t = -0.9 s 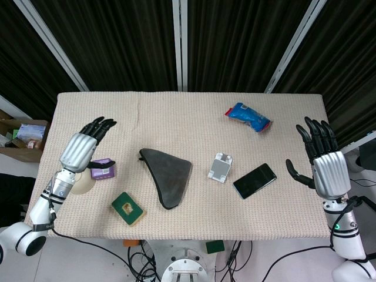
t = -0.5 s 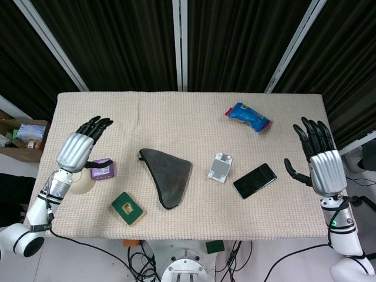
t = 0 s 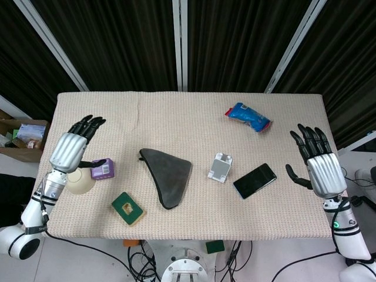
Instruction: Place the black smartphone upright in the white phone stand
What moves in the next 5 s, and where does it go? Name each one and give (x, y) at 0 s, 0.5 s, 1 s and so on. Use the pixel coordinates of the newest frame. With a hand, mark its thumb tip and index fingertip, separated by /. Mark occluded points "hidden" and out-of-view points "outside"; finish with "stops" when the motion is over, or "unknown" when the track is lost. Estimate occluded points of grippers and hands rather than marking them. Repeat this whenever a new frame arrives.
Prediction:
black smartphone: (255, 181) (255, 181) (255, 181) (255, 181) (255, 181) (255, 181) (253, 181) (252, 180) (249, 179) (245, 174) (231, 166)
left robot hand: (106, 160)/(106, 120) (105, 160)/(105, 120) (104, 160)/(104, 120) (102, 160)/(102, 120) (102, 158)/(102, 119) (102, 158)/(102, 118) (101, 157)/(101, 118) (100, 158)/(101, 119) (99, 158)/(99, 119) stops
right robot hand: (287, 164)/(291, 132) (282, 182)/(274, 153) (274, 191)/(261, 166) (267, 193)/(254, 168) (266, 189)/(251, 164) (265, 187)/(253, 166) (264, 185)/(252, 166) (263, 185)/(251, 165) (261, 183)/(249, 164) (257, 177)/(243, 158) (241, 169)/(224, 155)

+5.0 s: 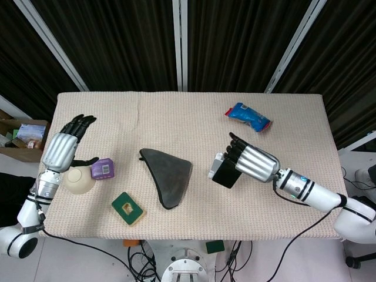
black smartphone: (231, 166) (227, 163) (227, 159) (226, 160) (224, 162) stops
left robot hand: (99, 158)/(96, 118) (94, 159)/(90, 119) (92, 160)/(88, 120) (89, 161)/(86, 121) (87, 160)/(83, 121) (85, 160)/(82, 121) stops
right robot hand: (241, 169)/(224, 155) (236, 164)/(213, 160) (237, 161)/(213, 158) (237, 161)/(211, 161) (236, 162)/(210, 163) (235, 161)/(208, 162) (233, 160)/(207, 161) (233, 161)/(207, 161) (233, 162)/(207, 162) (235, 162)/(209, 162) (234, 163)/(203, 154)
human hand on the right: outside outside outside outside outside outside outside outside outside (1, 189)/(3, 186) (12, 166)/(22, 162)

